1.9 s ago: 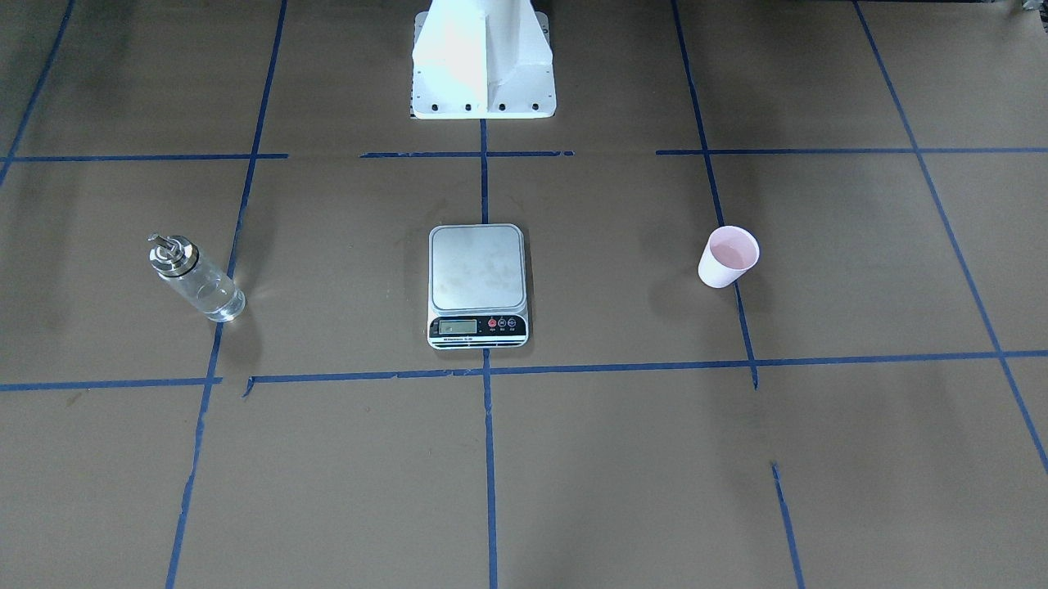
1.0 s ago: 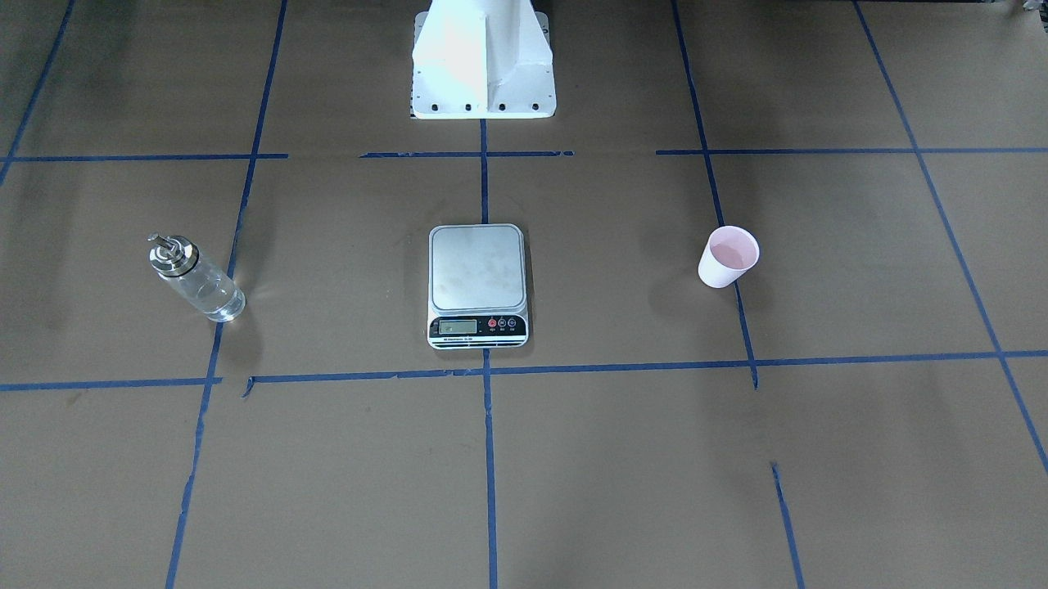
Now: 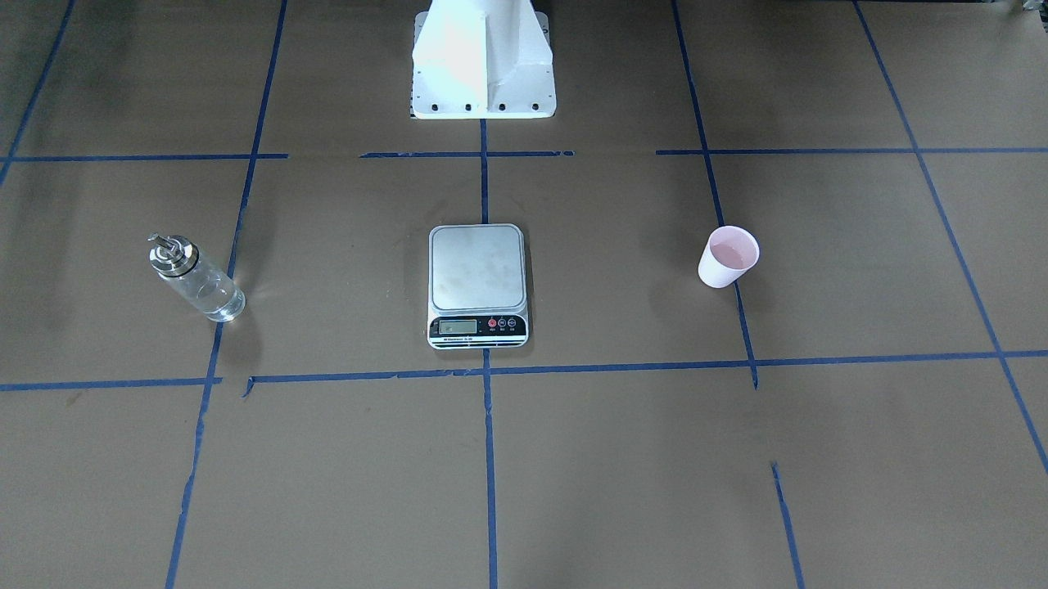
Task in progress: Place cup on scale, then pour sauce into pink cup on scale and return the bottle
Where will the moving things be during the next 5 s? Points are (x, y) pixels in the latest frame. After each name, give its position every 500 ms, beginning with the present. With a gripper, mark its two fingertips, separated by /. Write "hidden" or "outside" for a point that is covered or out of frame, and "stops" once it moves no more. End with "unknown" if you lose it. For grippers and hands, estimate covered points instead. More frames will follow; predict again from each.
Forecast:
pink cup: (727, 257) (727, 257) (727, 257) (727, 257) (727, 257) (724, 256) (721, 256) (712, 257) (669, 270) (596, 266) (524, 263)
robot's left gripper: outside (1004, 219)/(943, 208) (860, 230)/(805, 220) (816, 242)/(761, 233) (798, 253)/(744, 243) (788, 261)/(736, 250) (769, 260)/(726, 249) (740, 262)/(738, 261) (690, 271)/(688, 271) (543, 263)/(541, 264) (501, 257)/(499, 257)

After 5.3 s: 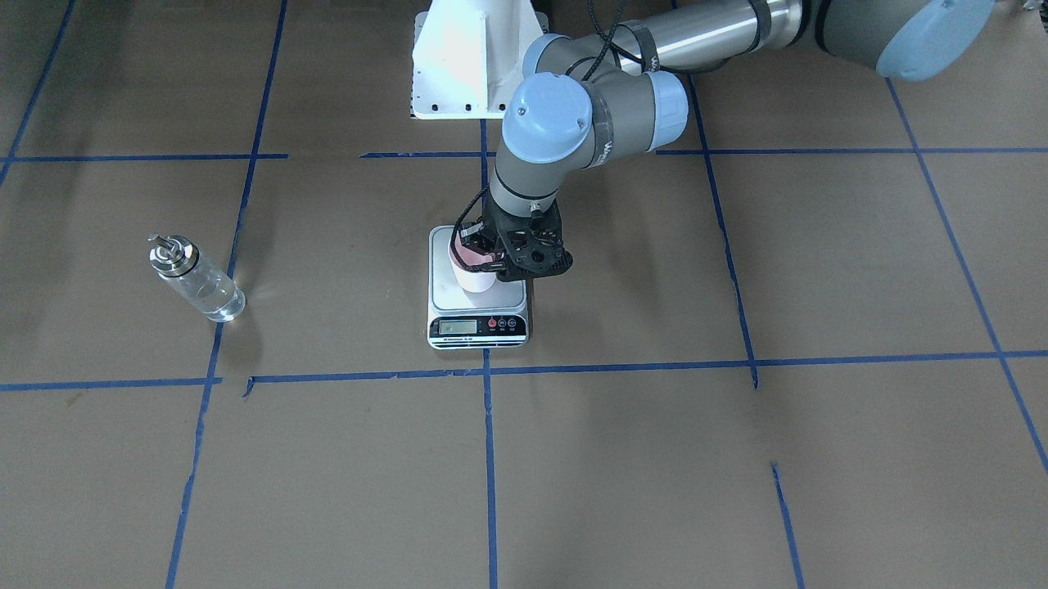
robot's left gripper: (500, 255)/(498, 255) (506, 251)/(487, 253) (506, 246)/(481, 248) (539, 241)/(509, 241) (623, 242)/(593, 240) (659, 248)/(628, 247) (739, 270)/(704, 266) (822, 280)/(779, 272) (827, 279)/(783, 271) stops
robot's right gripper: outside outside outside outside (84, 219)/(30, 241) (184, 214)/(131, 233) (215, 220)/(158, 235) (224, 229)/(164, 240) (232, 238)/(171, 245) (241, 256)/(181, 261) (250, 267)/(190, 271)

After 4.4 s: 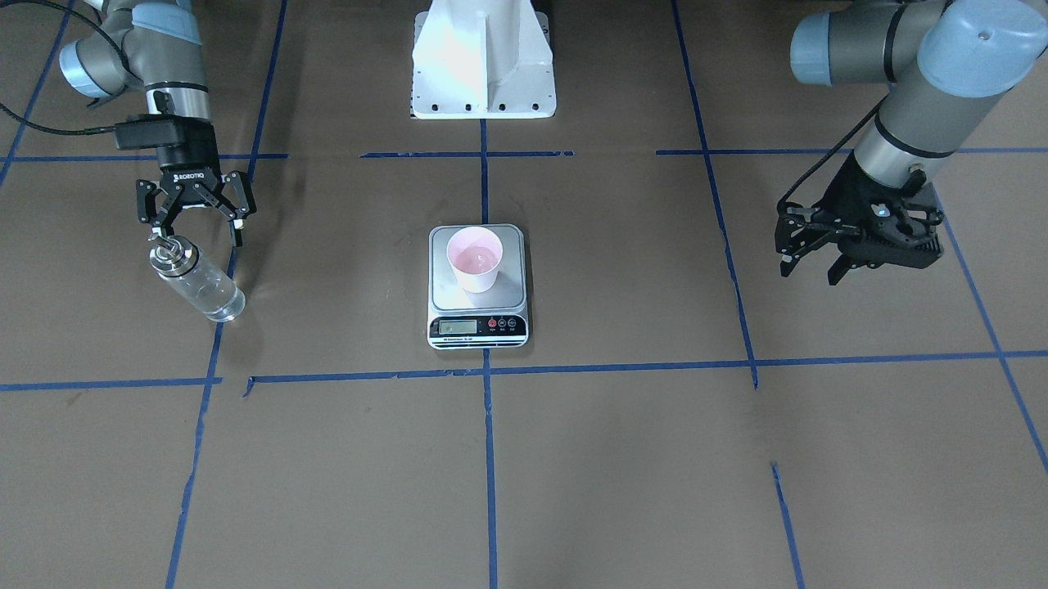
clear bottle with metal spout: (198, 280) (198, 280) (198, 280) (198, 280) (198, 280) (198, 280) (197, 279) (194, 278) (246, 268) (307, 256) (343, 250)
robot's left gripper: (828, 278)/(784, 270) (830, 277)/(783, 268) (843, 273)/(775, 261) (844, 272)/(774, 259) (844, 272)/(774, 259) (843, 270)/(773, 257) (844, 267)/(774, 254) (846, 259)/(775, 246) (882, 265)/(809, 250) (990, 279)/(909, 261) (1003, 281)/(922, 263)
robot's right gripper: (236, 249)/(176, 255) (248, 265)/(188, 269) (249, 270)/(189, 274) (243, 275)/(183, 278) (235, 284)/(173, 286) (234, 290)/(172, 292) (235, 295)/(176, 296) (226, 302)/(182, 303) (254, 300)/(204, 300) (316, 284)/(265, 279) (358, 276)/(314, 266)

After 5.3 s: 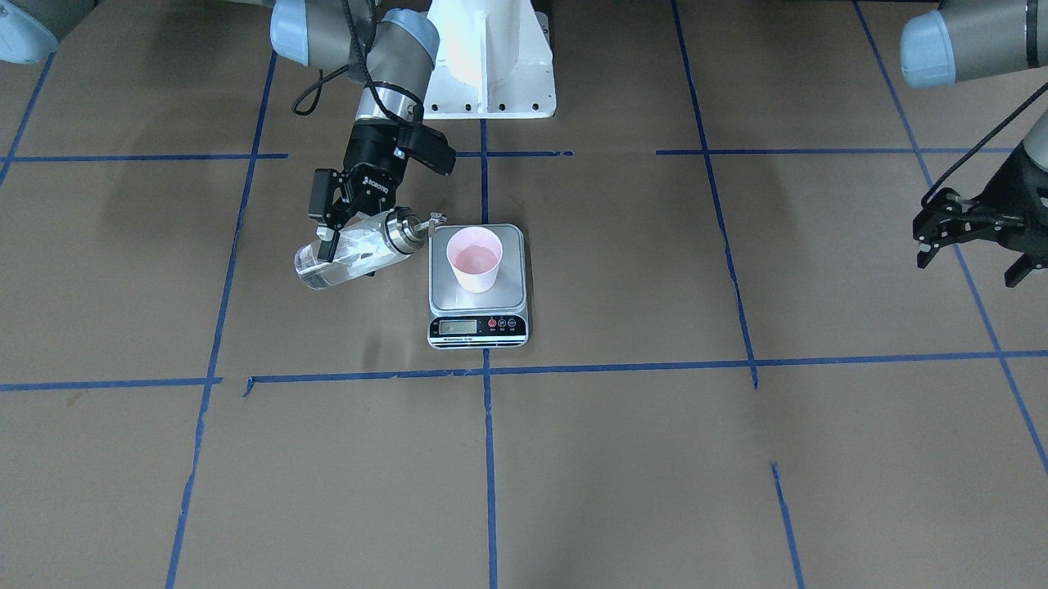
clear bottle with metal spout: (360, 249) (370, 246) (373, 243) (374, 241) (370, 241) (366, 242) (364, 240) (364, 238) (369, 232) (345, 222) (314, 211)
robot's right gripper: (363, 276)/(326, 264) (371, 270)/(342, 257) (366, 265)/(346, 250) (361, 263)/(349, 250) (354, 265)/(348, 252) (343, 265)/(344, 253) (341, 265)/(344, 252) (344, 262)/(342, 248) (363, 260)/(334, 242) (389, 257)/(344, 246) (350, 242)/(303, 236)

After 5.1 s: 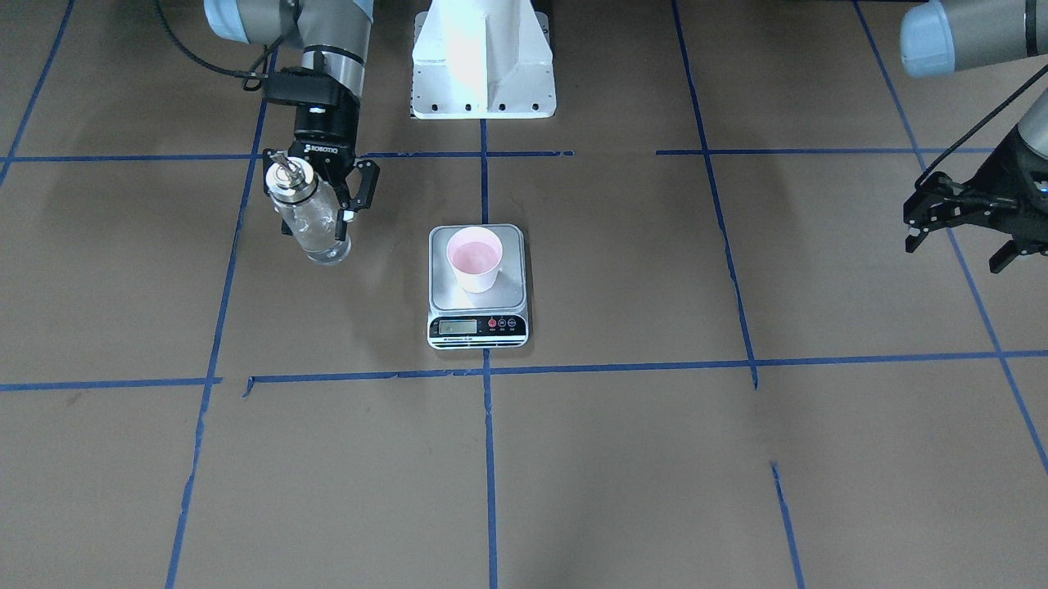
clear bottle with metal spout: (309, 209) (272, 223) (246, 235) (242, 242) (238, 250) (232, 253) (228, 254) (224, 255) stops
robot's right gripper: (341, 242)/(294, 236) (283, 249)/(241, 246) (276, 265)/(235, 261) (271, 275)/(230, 270) (266, 278)/(225, 273) (258, 280)/(218, 274) (252, 282)/(212, 275) (251, 282)/(210, 275) (250, 284)/(206, 276) (255, 280)/(197, 270) (258, 267)/(202, 258)

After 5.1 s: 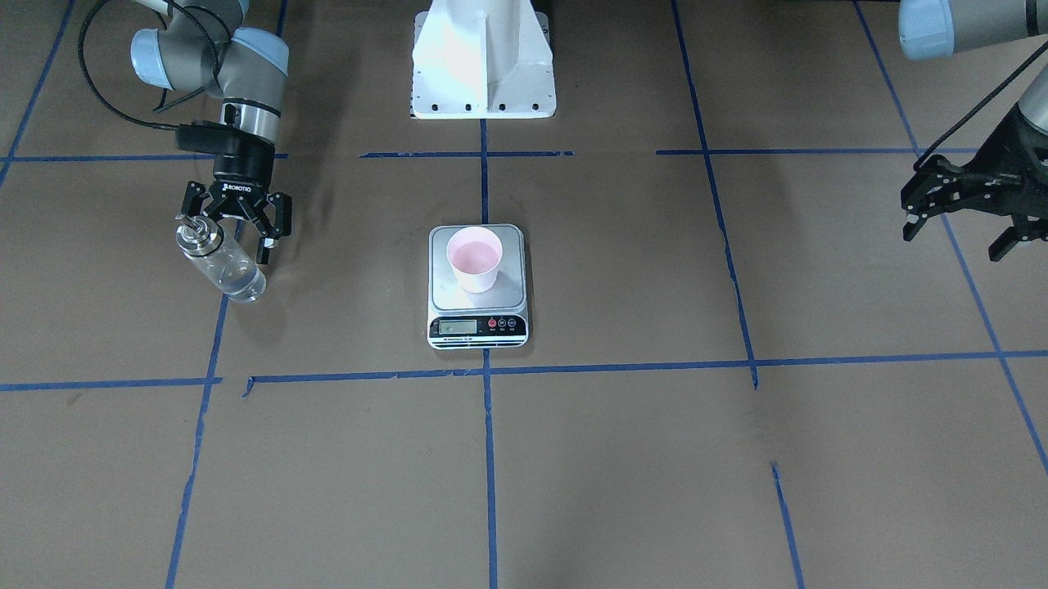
robot's left gripper: (988, 256)/(908, 236) (989, 254)/(909, 235) (989, 251)/(910, 232) (988, 252)/(909, 233) (987, 248)/(909, 228) (1031, 238)/(952, 215) outside/(1037, 182) outside/(1046, 184) outside stops
robot's right gripper: (259, 265)/(203, 257) (258, 239)/(201, 234) (226, 215)/(169, 211) (188, 205)/(133, 204) (159, 220)/(99, 220) (96, 246)/(30, 248) outside outside outside stops

